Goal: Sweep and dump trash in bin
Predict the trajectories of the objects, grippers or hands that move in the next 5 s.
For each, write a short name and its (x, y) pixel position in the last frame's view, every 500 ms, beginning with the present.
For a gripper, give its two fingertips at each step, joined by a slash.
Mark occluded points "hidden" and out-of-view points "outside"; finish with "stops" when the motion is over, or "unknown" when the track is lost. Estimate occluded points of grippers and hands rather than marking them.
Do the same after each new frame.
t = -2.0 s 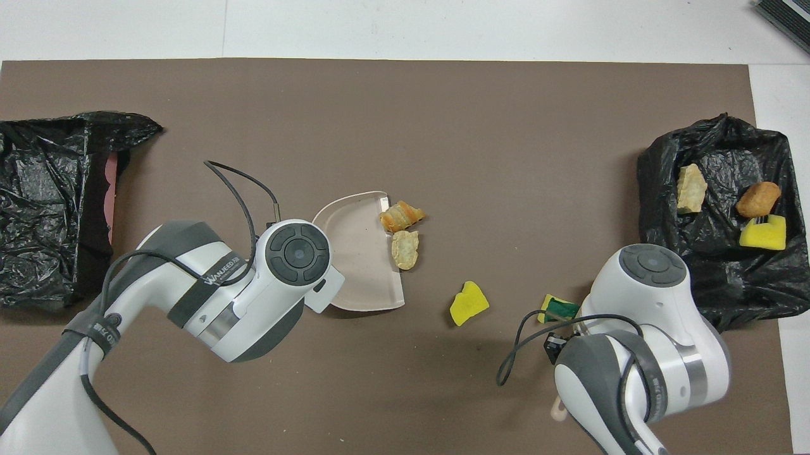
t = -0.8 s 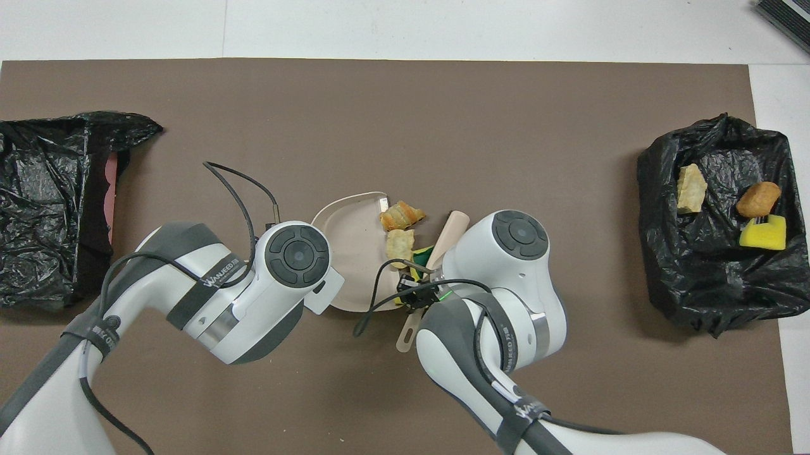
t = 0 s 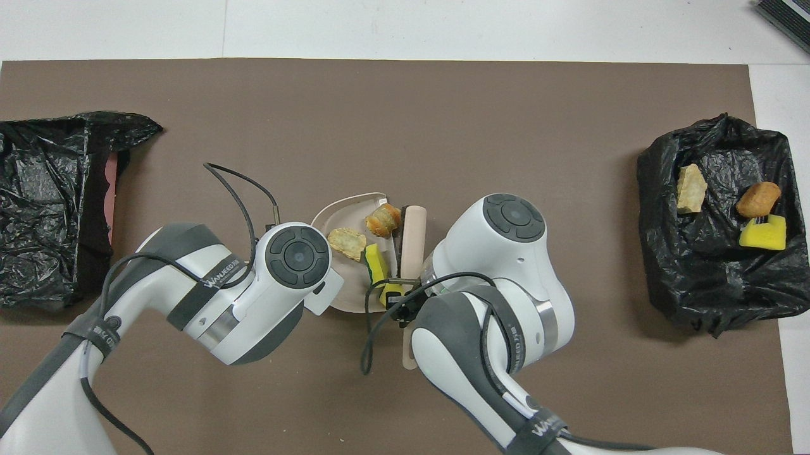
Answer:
beige dustpan: (347, 254) (347, 254) (347, 254) (345, 254) (341, 255) (321, 251) (284, 241) (171, 220) (52, 192) hidden hidden
beige hand brush: (413, 284) (450, 282) (426, 291) (404, 297) (422, 283) (431, 292) (401, 333) (375, 368) (377, 374) hidden (377, 377)
golden croissant piece: (383, 220) (386, 220) (376, 220) (369, 218) (366, 218) (352, 214) (317, 203) (205, 179) (71, 146) hidden hidden
pale pastry piece: (347, 241) (346, 246) (346, 241) (344, 241) (340, 244) (321, 240) (284, 230) (172, 210) (86, 195) hidden hidden
yellow sponge chunk: (391, 293) (411, 283) (389, 289) (366, 291) (352, 292) (332, 289) (294, 281) (186, 265) (67, 242) hidden hidden
yellow and green sponge piece: (375, 263) (377, 265) (369, 265) (359, 265) (354, 266) (336, 262) (298, 254) (189, 234) (65, 208) hidden hidden
robot's left gripper: (274, 273)/(272, 257) (274, 272)/(272, 257) (274, 272)/(272, 257) (274, 272)/(272, 257) (272, 268)/(271, 253) (257, 260)/(258, 244) (211, 246)/(211, 230) (93, 239)/(92, 221) outside outside outside
robot's right gripper: (415, 323)/(402, 322) (465, 316)/(452, 319) (463, 315)/(450, 319) (409, 329)/(398, 334) (443, 317)/(431, 321) (463, 318)/(450, 321) (411, 378)/(397, 379) (384, 408)/(371, 410) (387, 410)/(367, 411) (404, 388)/(351, 387) (466, 317)/(406, 315)

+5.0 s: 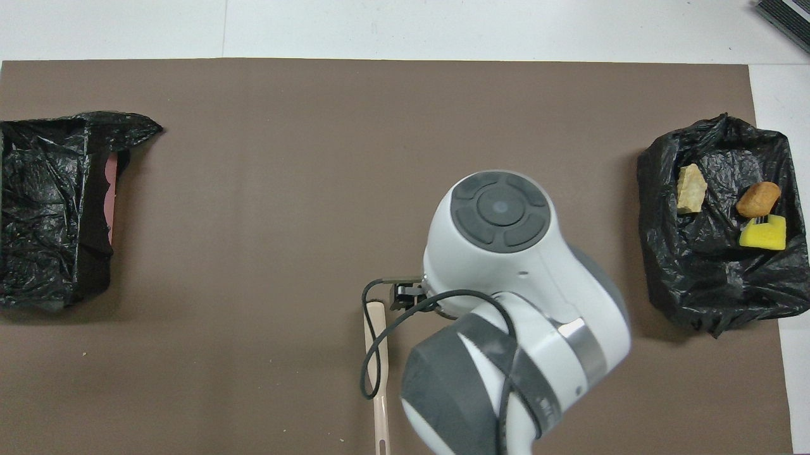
beige dustpan: hidden hidden hidden hidden (0, 217) (101, 190) (207, 166) (292, 151) (345, 150) (375, 162) (379, 168)
golden croissant piece: hidden (3, 174) (2, 180) (1, 191) hidden hidden hidden hidden (0, 196) stops
robot's left gripper: outside outside outside outside outside outside (187, 230)/(170, 222) (279, 221)/(263, 218) (343, 214)/(327, 213) (381, 221)/(366, 221) (383, 228)/(364, 228)
robot's right gripper: (472, 310)/(412, 309) (614, 234)/(550, 236) (739, 216)/(669, 211) outside/(744, 219) (806, 244)/(732, 235) stops

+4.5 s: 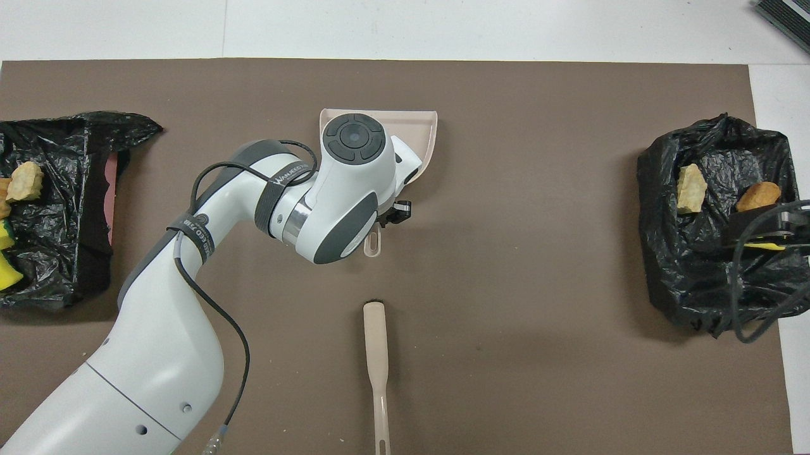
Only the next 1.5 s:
robot's left gripper: (381, 221)/(366, 221) (383, 228)/(363, 227) (340, 215)/(290, 206) (227, 204)/(165, 194)

